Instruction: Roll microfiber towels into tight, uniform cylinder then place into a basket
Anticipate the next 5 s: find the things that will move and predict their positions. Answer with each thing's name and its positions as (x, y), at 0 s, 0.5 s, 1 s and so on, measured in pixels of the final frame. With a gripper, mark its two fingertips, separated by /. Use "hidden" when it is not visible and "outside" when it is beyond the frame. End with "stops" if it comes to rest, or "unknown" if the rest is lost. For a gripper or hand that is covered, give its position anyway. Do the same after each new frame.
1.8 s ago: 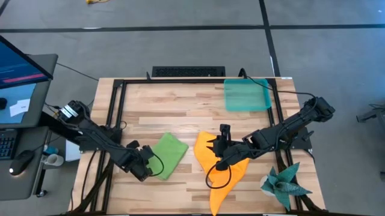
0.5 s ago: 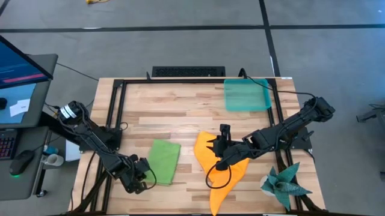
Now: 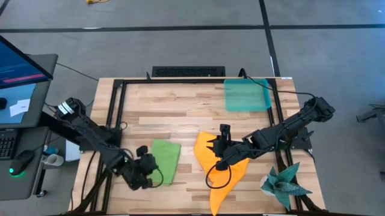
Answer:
green microfiber towel: (162, 162) (162, 162) (162, 162) (165, 155) (168, 151) stops
robot's left gripper: (159, 167)/(160, 167) (170, 153)/(170, 153) (173, 152)/(173, 152) (175, 144)/(175, 144) (180, 136)/(180, 137) (170, 154)/(170, 154) (159, 167)/(159, 167) (154, 165)/(154, 165) (155, 163)/(155, 164) (158, 168)/(157, 175) (157, 165)/(157, 174)
robot's right gripper: (207, 147)/(207, 142) (207, 147)/(207, 142) (207, 147)/(207, 142) (207, 147)/(207, 142) (207, 147)/(208, 142) (204, 148)/(205, 143) (187, 159)/(187, 154) (180, 160)/(179, 155) (179, 162)/(178, 154) (178, 166)/(177, 158) (178, 171)/(176, 163)

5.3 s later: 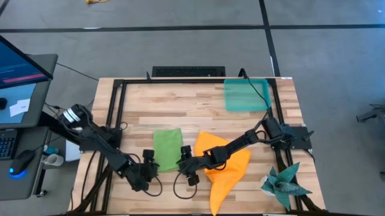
green microfiber towel: (168, 151) (168, 151) (168, 152) (167, 158) (169, 160) (168, 158) (169, 163) (168, 158) (169, 161) stops
robot's left gripper: (160, 166)/(159, 174) (161, 165)/(162, 173) (161, 169)/(161, 171) (162, 180)/(162, 181) (160, 183)/(160, 184) (157, 176)/(157, 177) (156, 180)/(157, 181) (158, 185)/(159, 186) (159, 189)/(159, 189) (153, 184)/(154, 187) (158, 186)/(158, 189)
robot's right gripper: (178, 171)/(176, 163) (179, 172)/(177, 164) (180, 168)/(180, 166) (182, 173)/(182, 173) (183, 178)/(183, 177) (180, 169)/(180, 169) (181, 175)/(181, 174) (184, 182)/(184, 182) (185, 182)/(185, 182) (187, 177)/(187, 177) (183, 173)/(183, 173)

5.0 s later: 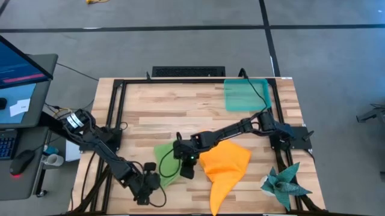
robot's left gripper: (158, 186)/(158, 189) (158, 186)/(158, 189) (165, 186)/(164, 188) (170, 180)/(170, 183) (167, 173)/(168, 176) (165, 170)/(165, 172) stops
robot's right gripper: (183, 173)/(183, 173) (181, 170)/(181, 170) (181, 165)/(181, 165) (181, 165)/(181, 164) (182, 164)/(183, 163) (182, 163)/(183, 163) (184, 162)/(186, 158) (187, 155)/(188, 149) (184, 165)/(184, 159) (181, 164)/(181, 162) (184, 160)/(184, 160)

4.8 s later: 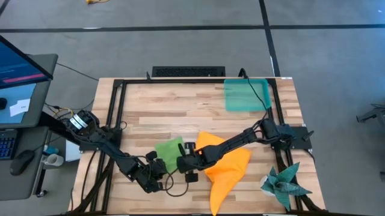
robot's left gripper: (164, 170)/(165, 173) (164, 170)/(165, 173) (166, 169)/(166, 172) (169, 165)/(169, 168) (167, 165)/(168, 168) (166, 165)/(167, 168) (166, 166)/(166, 169) (167, 168)/(167, 170) (168, 165)/(168, 170) stops
robot's right gripper: (183, 162)/(183, 162) (184, 160)/(184, 160) (184, 161)/(184, 161) (184, 161)/(184, 161) (184, 163)/(184, 161) (191, 153)/(191, 150) (196, 154)/(196, 151) (187, 165)/(186, 162) (184, 170)/(183, 167) (181, 169)/(180, 163) (185, 171)/(182, 162)

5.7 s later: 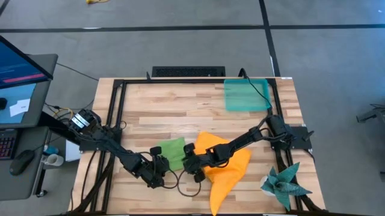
green microfiber towel: (173, 155) (172, 155) (172, 155) (172, 155) (172, 155) (173, 155) (175, 156) (177, 162) (178, 168) stops
robot's left gripper: (168, 163)/(169, 168) (168, 164)/(168, 170) (167, 171)/(166, 177) (168, 172)/(167, 178) (168, 168)/(166, 174) (167, 164)/(167, 170) (164, 166)/(164, 166) (164, 188)/(164, 188) (164, 189)/(164, 189) (163, 184)/(163, 185) (159, 176)/(159, 181)
robot's right gripper: (184, 168)/(182, 160) (185, 164)/(184, 158) (184, 162)/(184, 159) (184, 162)/(183, 159) (184, 162)/(183, 159) (184, 163)/(184, 161) (185, 172)/(185, 170) (190, 187)/(190, 186) (189, 177)/(189, 176) (187, 173)/(187, 172) (189, 173)/(190, 172)

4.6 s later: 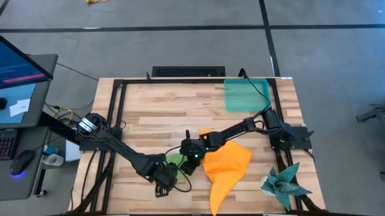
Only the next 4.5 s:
robot's left gripper: (163, 180)/(163, 181) (159, 177)/(159, 182) (168, 186)/(167, 190) (171, 177)/(171, 179) (169, 167)/(169, 169) stops
robot's right gripper: (187, 173)/(187, 172) (188, 172)/(189, 171) (188, 170)/(188, 170) (187, 170)/(188, 170) (187, 170)/(188, 169) (186, 170)/(188, 168) (188, 163)/(190, 160) (190, 179)/(189, 174) (187, 176)/(187, 176) (186, 162)/(186, 162)

